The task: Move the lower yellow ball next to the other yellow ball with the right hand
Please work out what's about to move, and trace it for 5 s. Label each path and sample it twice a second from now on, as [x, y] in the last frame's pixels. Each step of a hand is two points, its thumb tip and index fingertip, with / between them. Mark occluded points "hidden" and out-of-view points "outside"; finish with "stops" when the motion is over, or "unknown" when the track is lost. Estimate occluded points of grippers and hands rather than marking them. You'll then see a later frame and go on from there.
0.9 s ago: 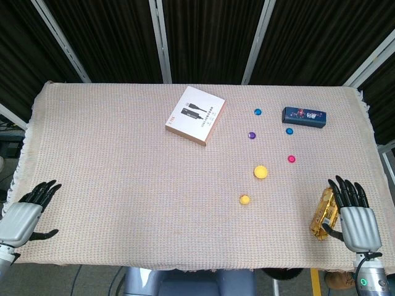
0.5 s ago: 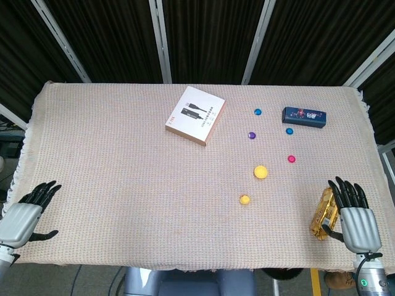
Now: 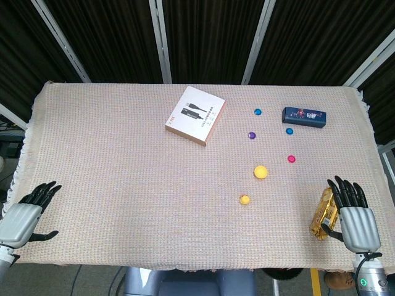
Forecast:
small yellow ball: [244, 200] [244, 200] [244, 200] [244, 200] [244, 200] [244, 200] [244, 200] [245, 200] [245, 200] [246, 198] [246, 185]
right robot hand: [322, 224]/[328, 179] [319, 221]/[327, 177] [301, 216]/[300, 175] [267, 212]/[262, 178] [253, 213]/[249, 184] [244, 210]/[241, 187] [242, 208]/[239, 190] [244, 206]/[242, 194] [244, 205]/[243, 197] [246, 202]/[244, 194] [244, 189]/[244, 181]

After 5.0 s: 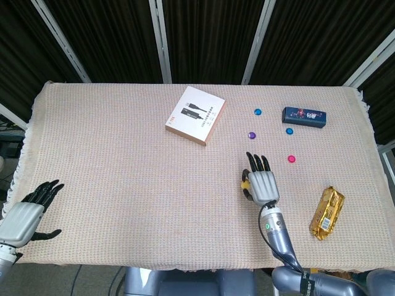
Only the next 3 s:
small yellow ball: [246, 185] [253, 177] [259, 171] stops
right robot hand: [244, 189]/[244, 181] [251, 181]/[251, 173] [258, 176]/[257, 167] [259, 178]/[258, 170] [257, 178]/[256, 170] [258, 180]/[256, 165] [265, 183]/[260, 152]

